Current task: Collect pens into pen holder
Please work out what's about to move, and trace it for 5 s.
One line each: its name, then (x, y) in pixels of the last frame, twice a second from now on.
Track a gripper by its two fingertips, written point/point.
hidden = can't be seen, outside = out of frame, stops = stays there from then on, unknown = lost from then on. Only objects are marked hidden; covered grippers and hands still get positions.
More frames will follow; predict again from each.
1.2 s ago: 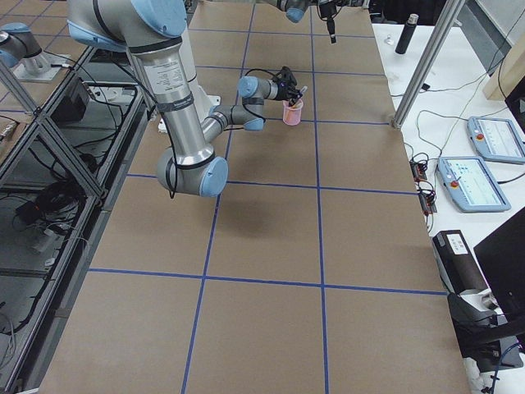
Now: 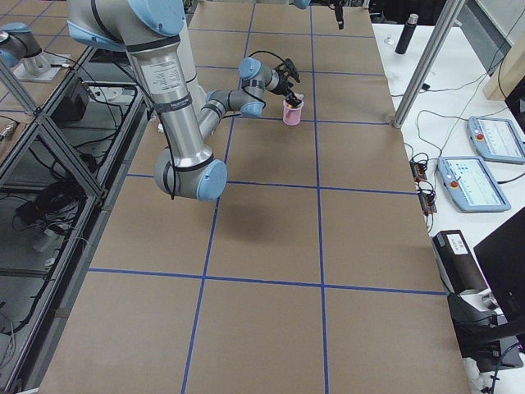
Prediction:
robot's left gripper: (340, 27)/(340, 31) (341, 3)/(334, 13) outside/(321, 9) (317, 4)/(310, 15) outside/(302, 7) outside outside stops
robot's right gripper: (293, 88)/(300, 103) (297, 113)/(299, 128) (312, 138)/(310, 154) (320, 172)/(318, 189) (313, 228)/(315, 254) (295, 260)/(295, 290) (291, 256)/(288, 287) (288, 238)/(284, 268) (288, 234)/(284, 264) stops

